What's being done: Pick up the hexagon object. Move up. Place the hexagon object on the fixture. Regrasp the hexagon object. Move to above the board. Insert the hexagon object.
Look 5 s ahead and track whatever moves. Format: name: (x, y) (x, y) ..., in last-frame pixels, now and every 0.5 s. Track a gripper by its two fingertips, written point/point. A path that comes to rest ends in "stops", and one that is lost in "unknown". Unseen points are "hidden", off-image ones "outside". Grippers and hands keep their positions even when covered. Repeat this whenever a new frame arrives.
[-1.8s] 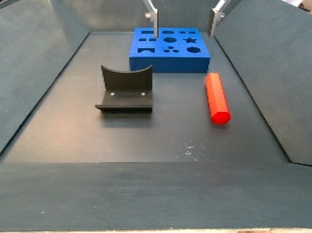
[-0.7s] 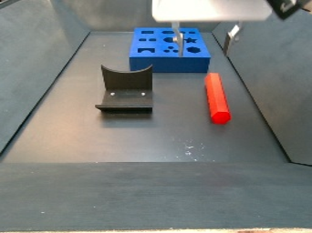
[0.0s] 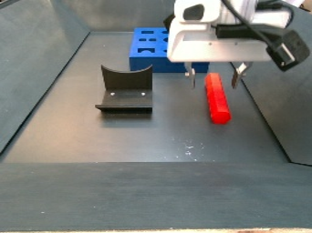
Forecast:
red hexagonal peg: (217, 99) (217, 99) (219, 98) (219, 96) (218, 91) (222, 76) (226, 58) (234, 35) (224, 21) (206, 15) (187, 12)
gripper: (194, 86)/(230, 86) (196, 97)/(230, 97) (210, 99)/(225, 99) (208, 97)/(224, 97) (208, 93)/(223, 93) (212, 78)/(228, 78) (214, 62)/(232, 62) (221, 37)/(240, 38) (212, 23)/(231, 24) (194, 17)/(213, 18) (174, 14)/(194, 16)

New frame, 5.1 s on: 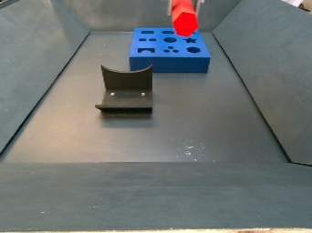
red hexagonal peg: (183, 11) (169, 15) (154, 20) (139, 22) (128, 25) (127, 46) (126, 67) (125, 72) stops
gripper: (171, 14)/(191, 16) (156, 20)/(175, 22) (142, 22)/(161, 23) (130, 21)/(149, 21) (117, 22)/(136, 22) (118, 50)/(135, 49) (118, 75)/(134, 74) (111, 77)/(140, 75) (104, 59)/(141, 58) (99, 33)/(140, 32) outside

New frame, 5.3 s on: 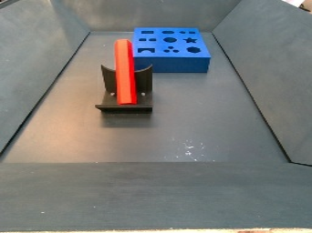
red hexagonal peg: (125, 72) (125, 72) (125, 72) (125, 72) (125, 72) (125, 72) (125, 72) (125, 72) (125, 70) (126, 54) (127, 30)
gripper: outside outside outside outside outside outside (104, 10)/(145, 7) (107, 40)/(144, 38) (116, 59)/(137, 58) (112, 37)/(128, 37) (103, 5)/(121, 4)

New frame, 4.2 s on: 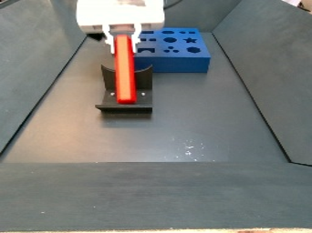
red hexagonal peg: (125, 69) (126, 45) (127, 20) (128, 1) hidden hidden hidden (187, 1) (191, 7) (194, 18) (196, 23)
gripper: (117, 55)/(133, 54) (108, 23)/(125, 23) outside outside outside outside outside outside outside outside (187, 5)/(201, 5)

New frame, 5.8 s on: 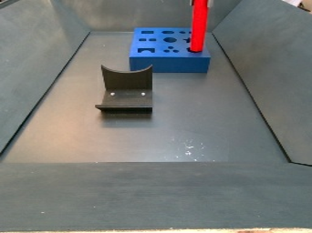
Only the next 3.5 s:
red hexagonal peg: (199, 23) (197, 24) (195, 28) (197, 37) (197, 39) (196, 40) stops
gripper: (194, 4)/(206, 6) (190, 6)/(202, 8) (188, 16)/(200, 17) (190, 26)/(203, 27) (190, 28)/(203, 30) (188, 30)/(201, 32) stops

